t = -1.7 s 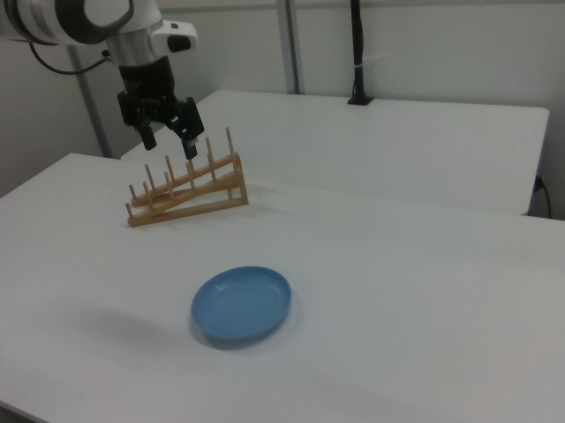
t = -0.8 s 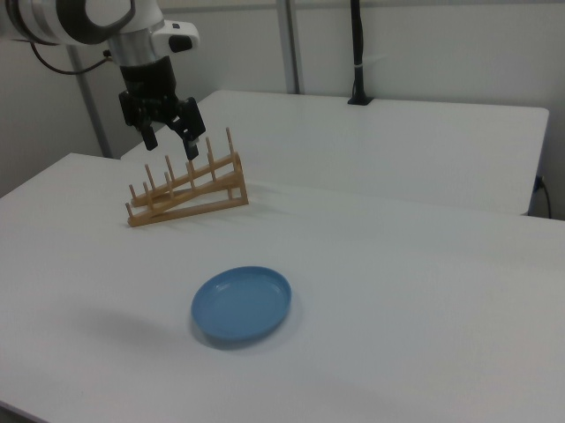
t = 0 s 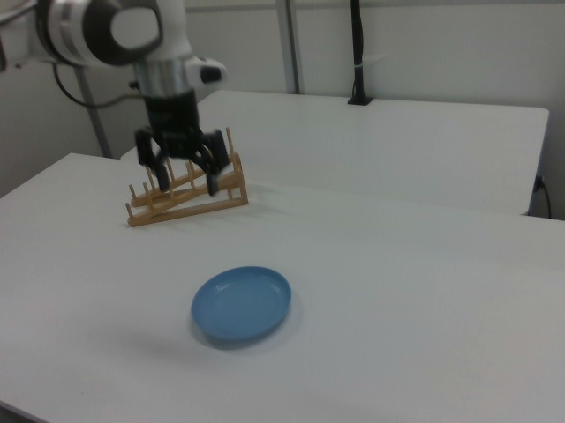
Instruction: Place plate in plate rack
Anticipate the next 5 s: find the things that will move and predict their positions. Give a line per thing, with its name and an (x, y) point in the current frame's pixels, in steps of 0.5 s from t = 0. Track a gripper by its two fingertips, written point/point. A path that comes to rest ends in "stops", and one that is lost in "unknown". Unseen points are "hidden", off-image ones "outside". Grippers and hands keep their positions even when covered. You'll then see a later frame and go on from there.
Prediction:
blue plate: (241, 304) (241, 304) (241, 304) (241, 304) (243, 287) (244, 270) (225, 222) (185, 152) (161, 137) (136, 123) (130, 130)
gripper: (210, 191)/(166, 188) (267, 258)/(225, 249) (295, 298)/(255, 287) (293, 315)/(268, 306) (288, 320)/(276, 316) (289, 303)/(285, 302) (270, 220)/(268, 219) (207, 128)/(205, 128) (156, 95)/(155, 95) (132, 107)/(132, 107) (132, 121)/(132, 122)

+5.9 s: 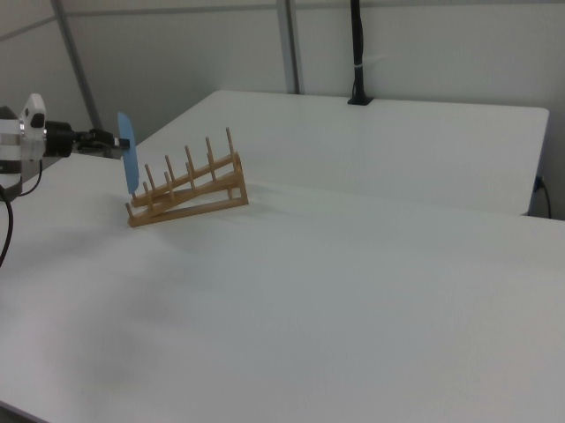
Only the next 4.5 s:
blue plate: (128, 153) (128, 166) (128, 177) stops
gripper: (128, 143)/(127, 144) (129, 156)/(128, 157) (133, 160)/(129, 163) (133, 155)/(122, 160) (134, 151)/(122, 153) (135, 153)/(123, 153) (130, 153)/(119, 149) (115, 139)/(103, 130) (119, 145)/(100, 134) (170, 149)/(133, 141)

